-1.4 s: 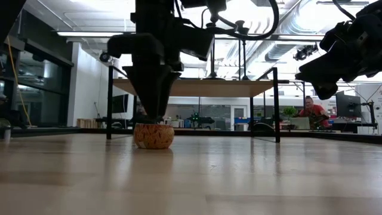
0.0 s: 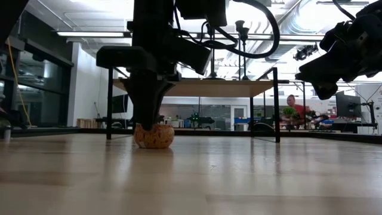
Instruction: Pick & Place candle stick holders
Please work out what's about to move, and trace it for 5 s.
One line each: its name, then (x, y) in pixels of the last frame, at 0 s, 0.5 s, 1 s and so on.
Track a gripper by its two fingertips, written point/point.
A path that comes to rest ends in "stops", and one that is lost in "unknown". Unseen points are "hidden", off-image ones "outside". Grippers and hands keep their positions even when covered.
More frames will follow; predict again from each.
orange speckled round candle holder: (154, 136) (154, 136) (154, 136) (150, 132) (146, 106) (154, 71) (166, 49) (165, 56) (159, 69) (162, 72) (164, 73)
robot's left gripper: (150, 129)/(149, 129) (149, 130)/(146, 131) (149, 133)/(144, 135) (145, 134)/(145, 134) (137, 112)/(137, 112) (154, 57)/(154, 57) (162, 44)/(162, 44) (164, 51)/(164, 51) (157, 68)/(157, 68) (160, 70)/(160, 70) (161, 71)/(161, 71)

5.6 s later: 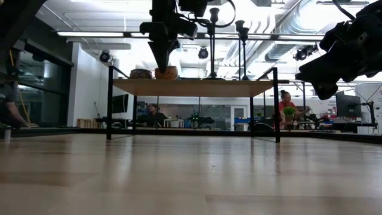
robot's left gripper: (163, 72)/(163, 72) (163, 72)/(163, 72) (162, 72)/(162, 72) (162, 72)/(161, 72) (164, 72)/(162, 72) (159, 56)/(157, 56) (157, 21)/(156, 19) (123, 15)/(119, 11) (91, 28)/(86, 25) (90, 45)/(85, 41) (96, 56)/(92, 53)

